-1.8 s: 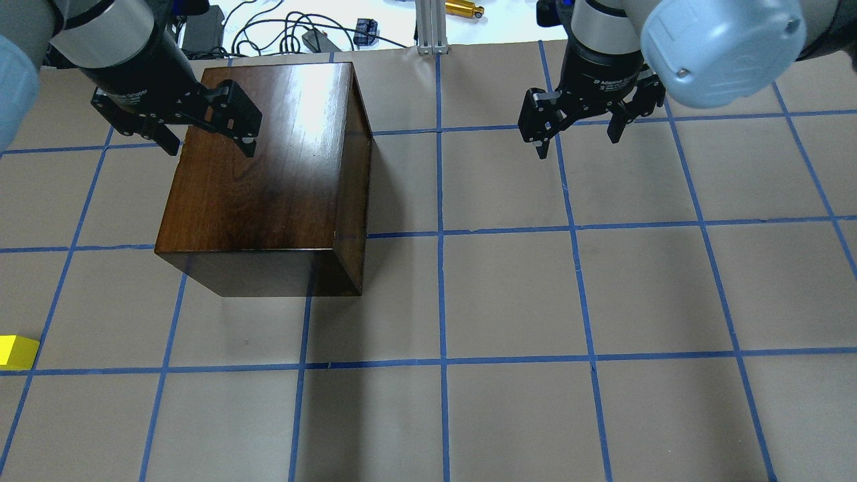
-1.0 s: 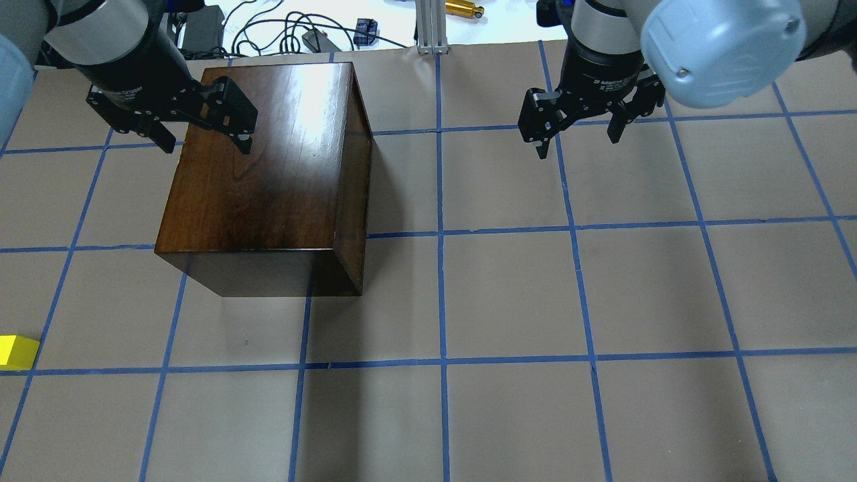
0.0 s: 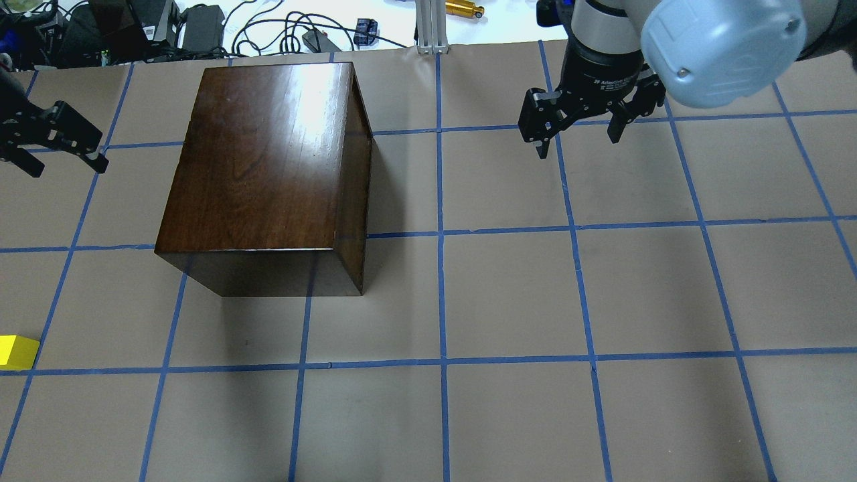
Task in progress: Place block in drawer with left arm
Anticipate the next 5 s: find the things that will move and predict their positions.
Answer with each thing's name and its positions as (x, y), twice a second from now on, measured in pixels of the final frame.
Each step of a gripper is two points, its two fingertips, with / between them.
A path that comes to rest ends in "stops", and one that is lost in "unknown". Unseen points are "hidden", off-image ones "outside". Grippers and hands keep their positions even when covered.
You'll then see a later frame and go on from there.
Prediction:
wooden drawer: hidden hidden hidden hidden hidden hidden hidden (213, 167) (204, 171) (191, 175) (176, 177)
left gripper: (36, 174)/(103, 170) (39, 189)/(92, 187) (70, 189)/(115, 183) (105, 187)/(142, 177) (137, 190)/(165, 173) (156, 195)/(178, 173) (161, 199)/(180, 173) (159, 201)/(178, 173) (146, 203)/(165, 174) (130, 208)/(150, 179) (112, 215)/(133, 186)

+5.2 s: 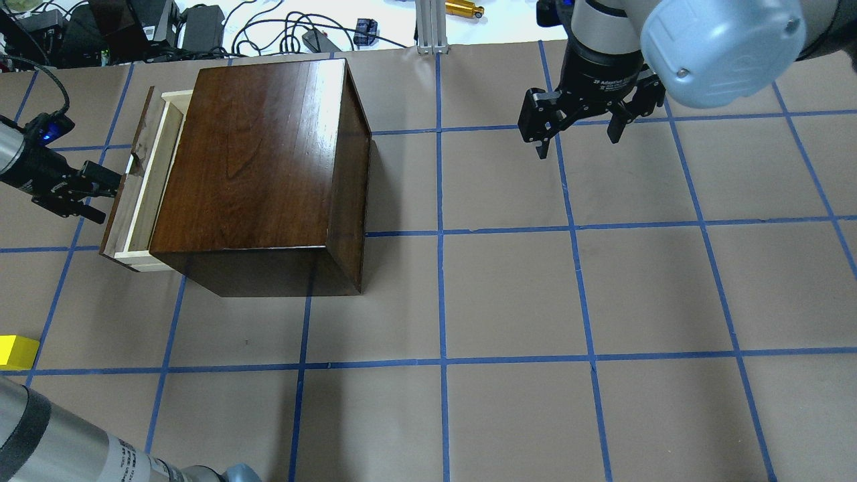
wooden drawer: (170, 178) (161, 180) (155, 181) (146, 182) stops
left gripper: (104, 218)/(125, 189) (94, 221)/(114, 192) (85, 222)/(107, 193) (68, 225)/(89, 196) (39, 213)/(66, 194) (3, 203)/(35, 190) (0, 192)/(9, 184) (0, 176)/(48, 173) (86, 160)/(155, 153) (154, 152)/(229, 148) (174, 148)/(252, 146)

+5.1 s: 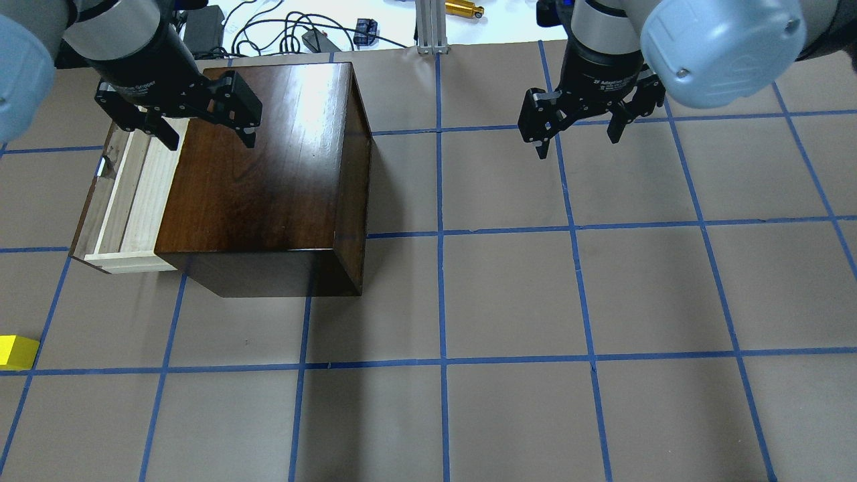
left gripper: (174, 147)/(252, 146) (169, 147)/(247, 146) (121, 143)/(198, 147) (37, 151)/(106, 160) outside outside outside outside outside (1, 378)/(10, 326) (5, 379)/(19, 327)

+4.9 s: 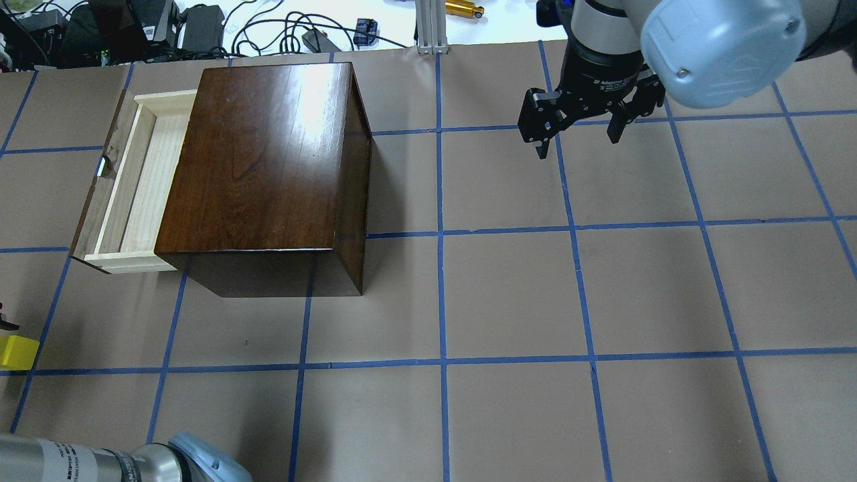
yellow block: (17, 352) (17, 352) (17, 352) (17, 352) (17, 352) hidden hidden hidden (47, 175) (85, 176) (131, 178)
left gripper: (4, 379)/(19, 327) (10, 379)/(19, 329) (16, 379)/(20, 332) (19, 374)/(21, 335) (19, 374)/(21, 335) outside outside outside (55, 201)/(47, 151) (92, 201)/(85, 153) (137, 202)/(131, 155)

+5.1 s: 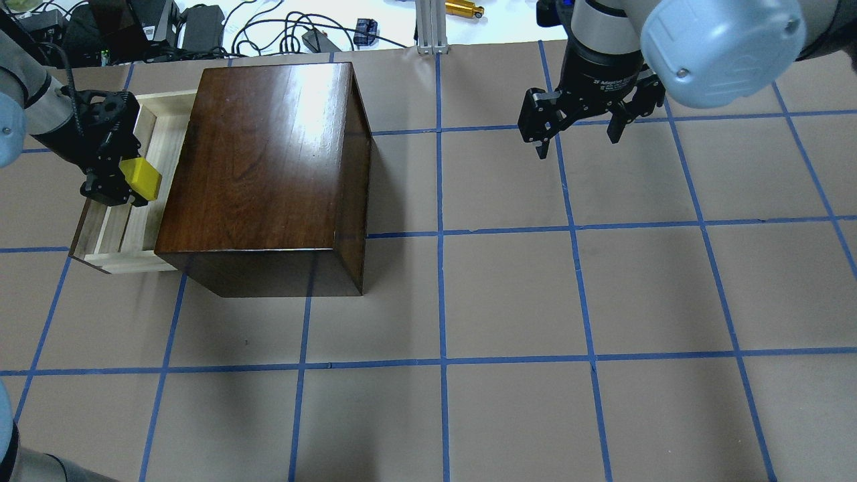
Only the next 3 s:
left gripper: (145, 202)/(139, 155) (143, 197)/(145, 150) (148, 193)/(146, 147) (167, 190)/(136, 152) (202, 181)/(146, 156) (260, 170)/(190, 163) (291, 167)/(214, 173)

